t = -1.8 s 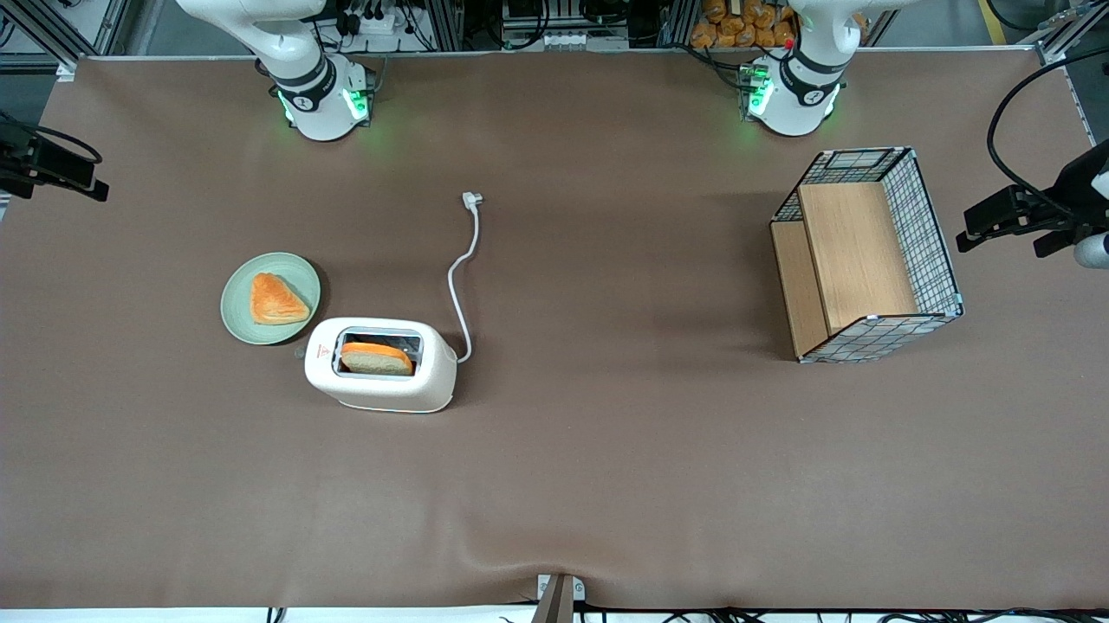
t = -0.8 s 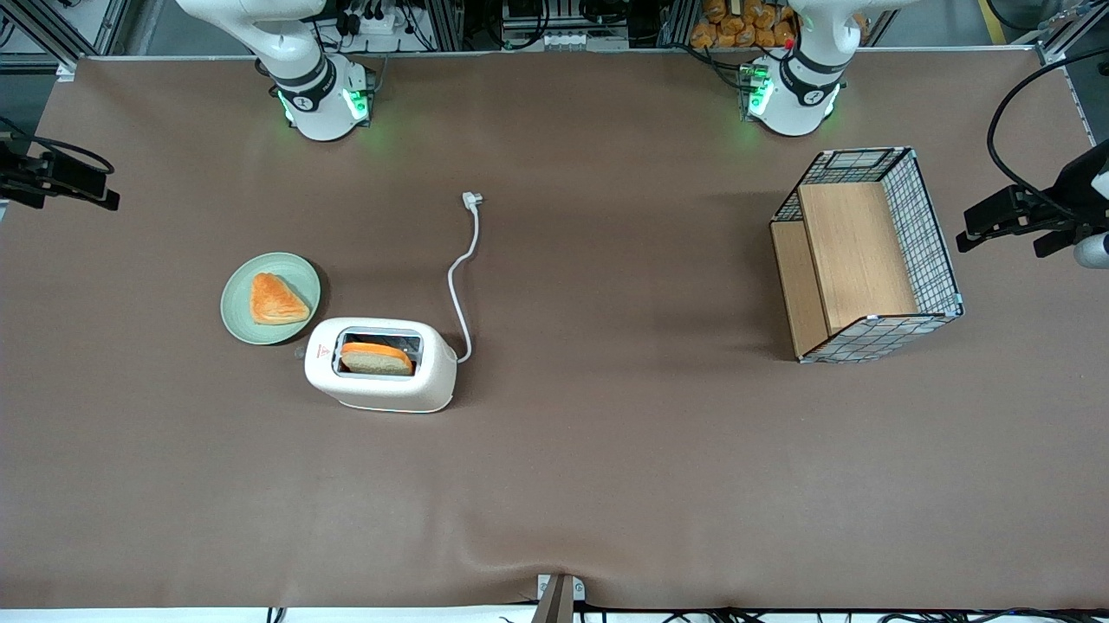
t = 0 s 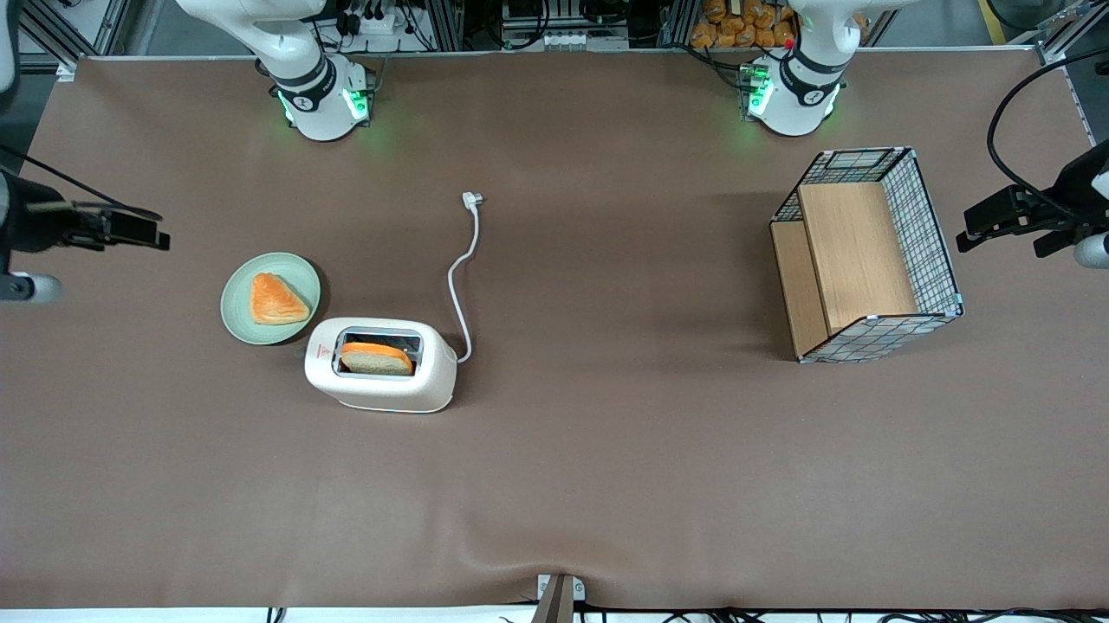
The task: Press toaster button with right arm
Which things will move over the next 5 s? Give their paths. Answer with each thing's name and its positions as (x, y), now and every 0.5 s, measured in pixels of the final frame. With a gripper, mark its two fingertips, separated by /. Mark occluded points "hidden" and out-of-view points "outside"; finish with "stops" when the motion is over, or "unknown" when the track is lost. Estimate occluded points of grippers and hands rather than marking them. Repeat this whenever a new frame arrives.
gripper: (108, 244)/(167, 243) (195, 286)/(233, 283) (259, 311)/(259, 311) (296, 332)/(296, 332) (300, 346)/(301, 346) (304, 347)/(305, 347) (309, 350)/(309, 350) stops

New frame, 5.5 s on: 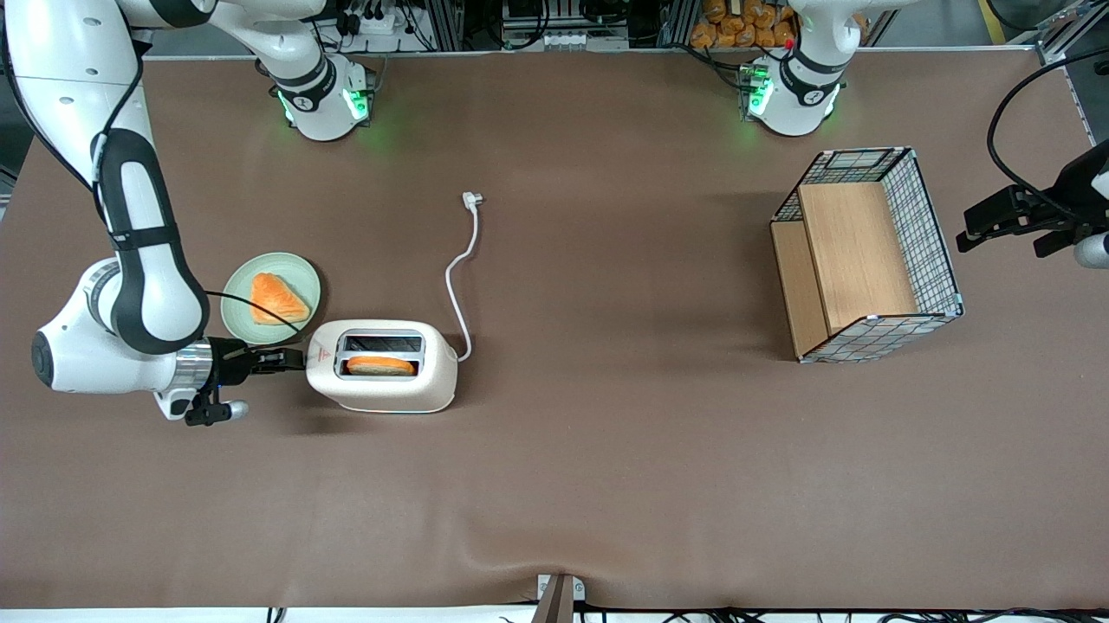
gripper: (307, 364)/(315, 362) (268, 367)/(301, 356) (223, 353)/(261, 340) (146, 321)/(197, 307) (100, 284)/(160, 280) (86, 269)/(149, 268) (63, 251)/(130, 252) (47, 219)/(118, 218) (50, 211)/(119, 214) (43, 202)/(111, 209) (36, 196)/(105, 203)

